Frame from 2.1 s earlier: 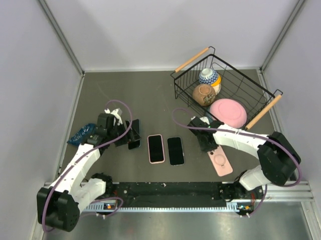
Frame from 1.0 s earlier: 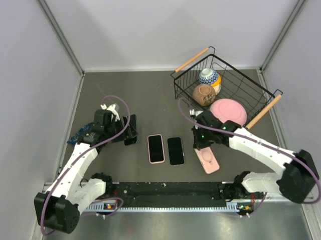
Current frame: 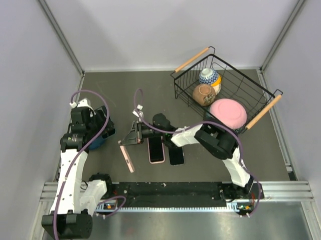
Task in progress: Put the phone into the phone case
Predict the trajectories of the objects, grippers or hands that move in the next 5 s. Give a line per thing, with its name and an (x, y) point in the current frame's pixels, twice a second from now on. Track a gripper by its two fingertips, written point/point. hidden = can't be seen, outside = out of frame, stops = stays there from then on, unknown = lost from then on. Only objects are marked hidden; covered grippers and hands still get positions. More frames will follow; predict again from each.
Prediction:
dark blue phone: (105, 122) (112, 127) (121, 131) (131, 145) (137, 149) (140, 152) stops
pink phone case: (126, 157) (136, 151) (141, 150) stops
robot's left gripper: (100, 130)/(112, 124) (108, 135)/(119, 129) (117, 138)/(127, 133) (129, 152)/(136, 146) (134, 158)/(143, 152) (136, 159)/(145, 153) (135, 157)/(147, 150) (126, 147)/(134, 142) (126, 145)/(127, 145) (130, 144)/(130, 144) (131, 143)/(131, 143)
robot's right gripper: (120, 144)/(120, 144) (133, 136)/(133, 136) (140, 135)/(142, 136) (143, 138)/(146, 139) (143, 139)/(146, 140) (142, 139)/(145, 140) (142, 142)/(145, 143) (141, 143)/(144, 145) (140, 146)/(143, 147) (138, 147)/(141, 147) (138, 147)/(140, 148)

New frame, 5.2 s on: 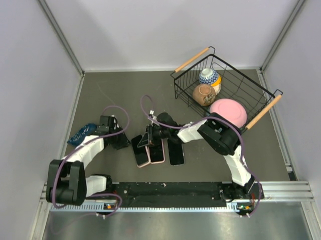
dark blue phone: (140, 151) (150, 139) (154, 131) (154, 131) (155, 132) (156, 134) (157, 134) (157, 134) (158, 133) stops
pink phone case: (141, 151) (150, 140) (154, 132) (155, 131) (155, 133) (156, 134) (157, 134) (157, 134) (158, 133) stops
robot's left gripper: (128, 145)/(131, 143) (129, 127)/(136, 124) (142, 130)/(143, 129) (149, 135)/(149, 135) (152, 136)/(152, 136) (152, 137)/(152, 137) (152, 135)/(152, 136) (152, 134)/(152, 134) (152, 135)/(154, 136) stops
robot's right gripper: (139, 147)/(139, 147) (149, 132)/(149, 133) (152, 125)/(152, 125) (152, 125)/(152, 125) (154, 127)/(155, 127) (152, 121)/(153, 123) (151, 116)/(151, 119) (152, 114)/(151, 116) (152, 114)/(152, 115) (153, 114)/(153, 116) (154, 115)/(154, 116)

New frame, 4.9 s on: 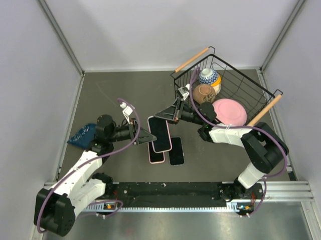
dark blue phone: (160, 134) (161, 135) (162, 136) (165, 142) (165, 143) (165, 143) (165, 143) (165, 142) stops
pink phone case: (160, 134) (161, 135) (162, 136) (165, 142) (165, 143) (165, 143) (165, 143) (165, 142) stops
robot's left gripper: (155, 136)/(156, 137) (157, 135)/(157, 135) (157, 137)/(157, 137) (154, 131)/(156, 132) (156, 130)/(156, 130) (151, 128)/(154, 129) (154, 135)/(157, 136) (158, 136)/(159, 137) (160, 136)/(160, 136) (160, 137)/(160, 137) (158, 141)/(159, 142)
robot's right gripper: (154, 116)/(154, 116) (156, 115)/(156, 116) (159, 120)/(159, 120) (161, 127)/(161, 127) (162, 128)/(162, 128) (162, 128)/(162, 128) (162, 128)/(162, 128) (162, 126)/(162, 126) (164, 126)/(165, 126) (166, 127)/(166, 127) (167, 126)/(167, 126)

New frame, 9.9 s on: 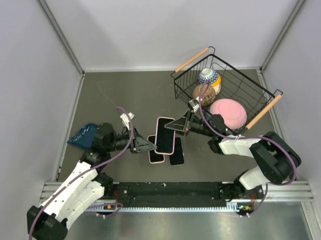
dark blue phone: (165, 136) (165, 136) (165, 140) (166, 144) (170, 154) (173, 158) (172, 158) (147, 131) (129, 133) (126, 135) (128, 139)
pink phone case: (165, 136) (165, 136) (165, 140) (166, 144) (170, 154) (173, 158) (172, 158) (147, 132) (129, 133) (126, 136) (128, 140)
robot's left gripper: (157, 147)/(157, 147) (156, 147)/(156, 147) (154, 144)/(157, 144) (160, 144)/(160, 144) (159, 140)/(161, 142) (160, 144)/(161, 144) (162, 146)/(162, 146) (135, 129)/(135, 129) (117, 134)/(117, 134) (113, 139)/(113, 137) (123, 153)/(125, 148)
robot's right gripper: (165, 126)/(165, 126) (165, 126)/(165, 126) (163, 131)/(163, 131) (164, 135)/(164, 135) (166, 146)/(166, 146) (167, 150)/(167, 150) (166, 149)/(165, 149) (171, 133)/(174, 129) (176, 134)/(180, 130) stops

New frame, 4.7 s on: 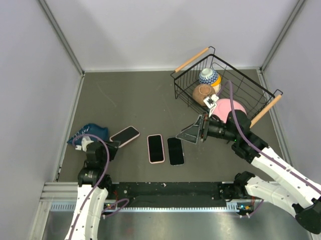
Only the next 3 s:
dark blue phone: (124, 136) (130, 141) (129, 141) (129, 142) (134, 145) (139, 148) (139, 148)
pink phone case: (124, 137) (130, 141) (129, 141) (129, 142) (134, 145) (139, 148) (139, 148)
robot's left gripper: (117, 146)/(118, 142) (124, 157)/(126, 151) (120, 132)/(125, 128) (120, 128)/(120, 128) (124, 145)/(124, 145) (123, 142)/(128, 138) (137, 123)/(147, 124)
robot's right gripper: (177, 135)/(182, 131) (176, 135)/(181, 131) (176, 135)/(182, 132) (178, 136)/(184, 132) (180, 137)/(186, 132) (182, 139)/(189, 134) (204, 128)/(216, 125)

